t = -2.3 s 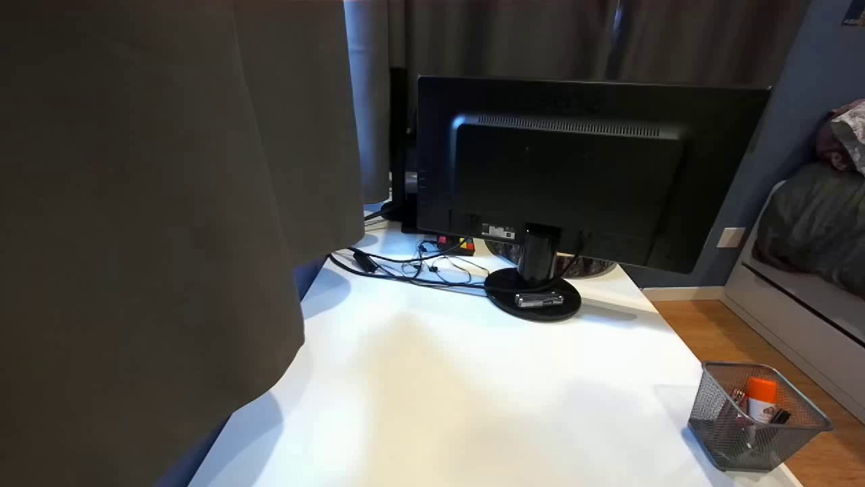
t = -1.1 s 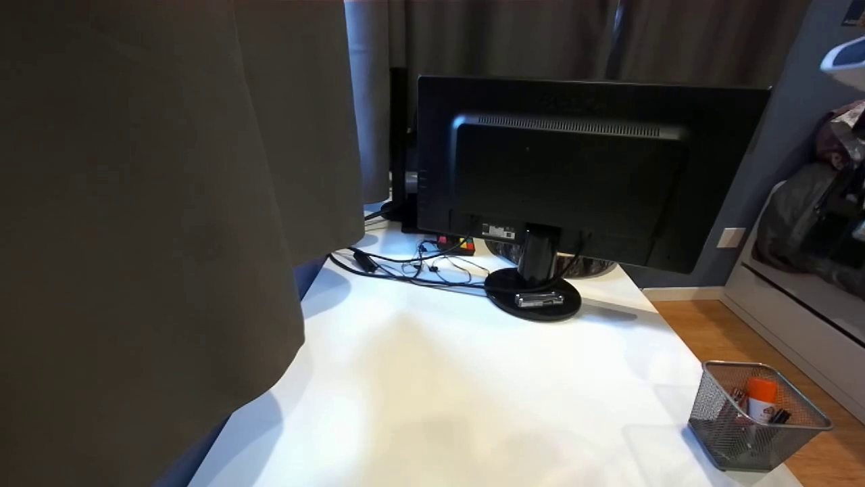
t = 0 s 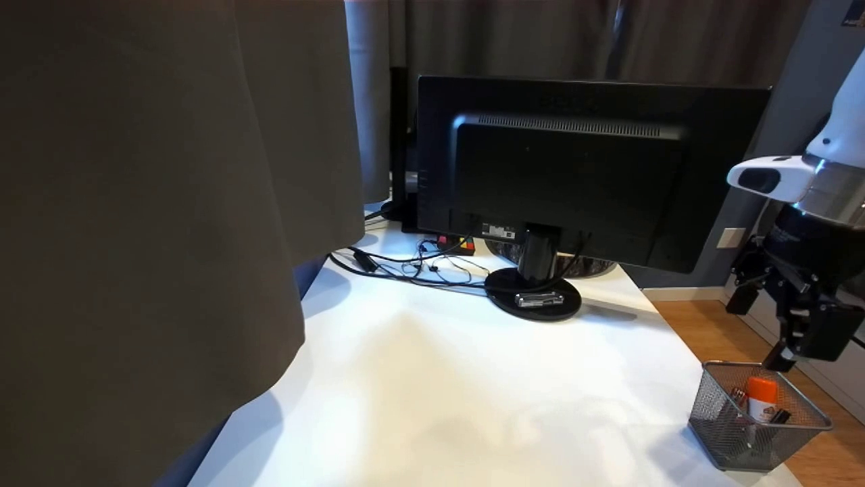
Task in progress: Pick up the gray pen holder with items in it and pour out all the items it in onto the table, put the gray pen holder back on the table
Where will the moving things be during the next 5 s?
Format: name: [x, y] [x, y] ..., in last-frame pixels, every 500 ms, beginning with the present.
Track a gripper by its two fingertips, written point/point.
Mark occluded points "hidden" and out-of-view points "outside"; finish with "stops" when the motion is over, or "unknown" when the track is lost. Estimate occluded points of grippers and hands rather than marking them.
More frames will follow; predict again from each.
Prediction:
gray mesh pen holder: [754, 415] [754, 415] [754, 415] [752, 421] [753, 423] [754, 423] [749, 425] [723, 370] [712, 319] [661, 275] [597, 258]
glue stick with orange cap: [757, 413] [757, 413] [757, 413] [759, 419] [761, 422] [762, 423] [758, 425] [735, 376] [724, 326] [674, 279] [612, 272]
red pen: [735, 427] [735, 427] [735, 427] [735, 433] [736, 435] [736, 435] [732, 438] [708, 389] [696, 337] [642, 290] [584, 275]
red pocket knife: [729, 415] [729, 415] [729, 415] [729, 419] [729, 420] [730, 422] [726, 423] [704, 371] [694, 322] [645, 276] [584, 263]
black keychain with round tag: [773, 427] [773, 427] [773, 427] [769, 433] [769, 435] [770, 437] [764, 439] [735, 389] [722, 338] [670, 293] [603, 279]
gripper: [735, 313]/[770, 365] [724, 336]/[753, 385] [725, 342]/[752, 387] [692, 353]/[707, 383] [721, 371]/[761, 407] [739, 382]/[757, 402] [730, 387]/[731, 389] [717, 361]/[718, 363] [707, 279]/[707, 281] [670, 238]/[669, 241] [576, 225]/[575, 228]

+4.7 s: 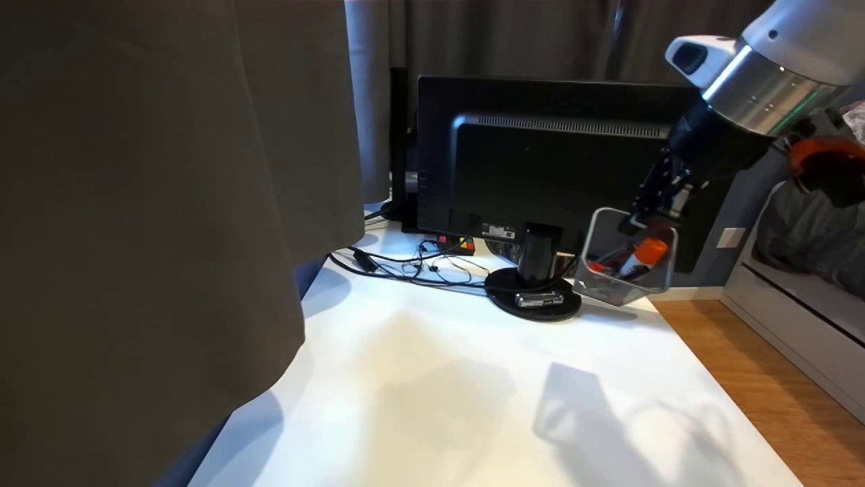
gray mesh pen holder: [624, 257] [584, 258] [517, 268] [479, 282] [483, 297] [502, 324] [526, 346] [540, 333] [557, 316] [573, 311] [584, 298]
glue stick with orange cap: [639, 261] [598, 277] [535, 289] [501, 301] [505, 314] [524, 338] [547, 357] [557, 345] [561, 343] [558, 369] [577, 396]
red pen: [604, 272] [574, 276] [512, 287] [478, 301] [485, 316] [502, 346] hidden hidden hidden hidden hidden
red pocket knife: [610, 258] [571, 265] [509, 274] [477, 285] [486, 300] hidden hidden hidden hidden [568, 344] hidden
black keychain with round tag: [632, 276] [589, 280] [523, 292] [488, 306] [493, 321] hidden hidden hidden hidden hidden hidden
gripper: [621, 227]/[621, 230] [578, 225]/[577, 228] [502, 228]/[501, 232] [463, 260]/[463, 264] [476, 262]/[476, 266] [498, 282]/[499, 287] [524, 303]/[525, 307] [517, 307]/[519, 311] [526, 300]/[528, 303] [544, 290]/[546, 293] [549, 284]/[551, 288]

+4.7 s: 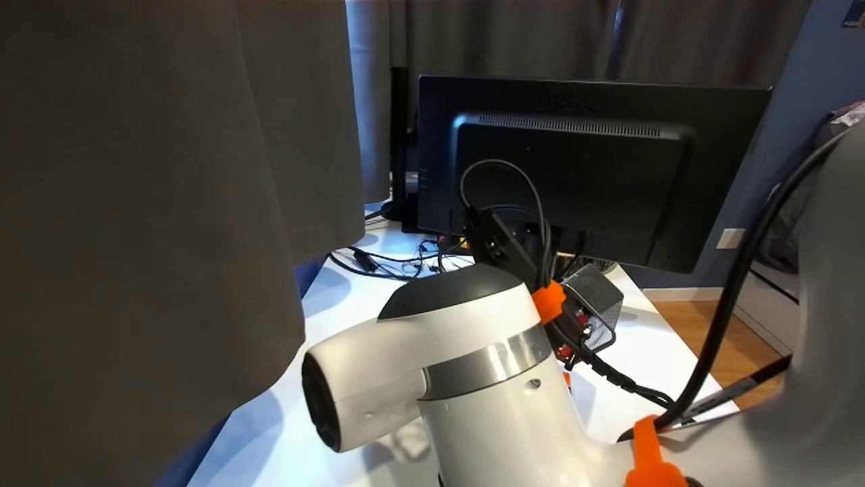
gray mesh pen holder: [581, 308] [586, 290] [591, 271] [591, 244] [575, 222] [545, 247] [515, 272] [500, 282] [500, 306] [504, 315] [528, 334]
glue stick with orange cap: [557, 381] [595, 408] [637, 434] [673, 451] stops
red pocket knife: [568, 344] hidden hidden hidden [547, 403] stops
gripper: [544, 290]/[547, 293] [551, 273]/[554, 276] [551, 260]/[554, 263] [555, 232]/[557, 236] [554, 234]/[554, 238] [549, 250]/[548, 254] [525, 244]/[523, 248] [509, 246]/[507, 249] [522, 280]/[519, 282] [531, 300]/[528, 301] [552, 308]/[549, 309]

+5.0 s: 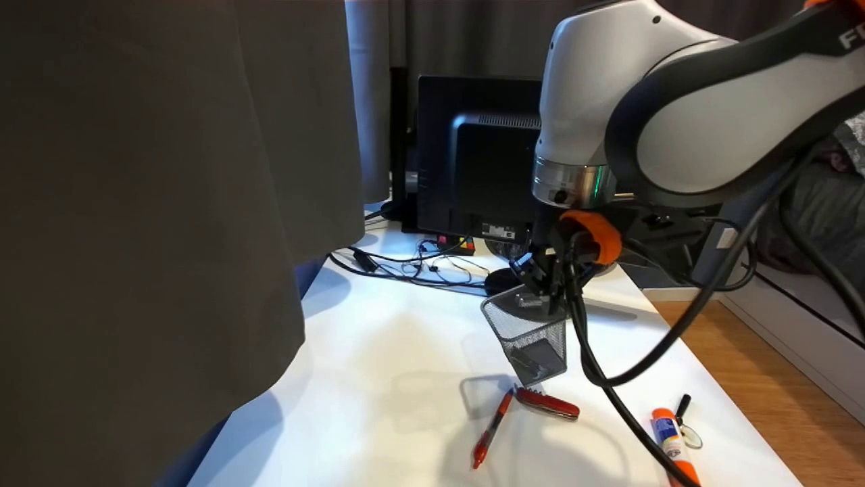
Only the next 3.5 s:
gray mesh pen holder: [528, 334] [507, 325] [484, 315] [449, 309] [425, 311] [409, 308] [397, 308] [400, 326]
gripper: [552, 308]/[549, 309] [556, 295]/[552, 295] [518, 293]/[514, 292] [481, 298]/[477, 297] [453, 303]/[450, 302] [441, 296]/[437, 295] [424, 303]/[421, 301] [430, 316]/[426, 315]

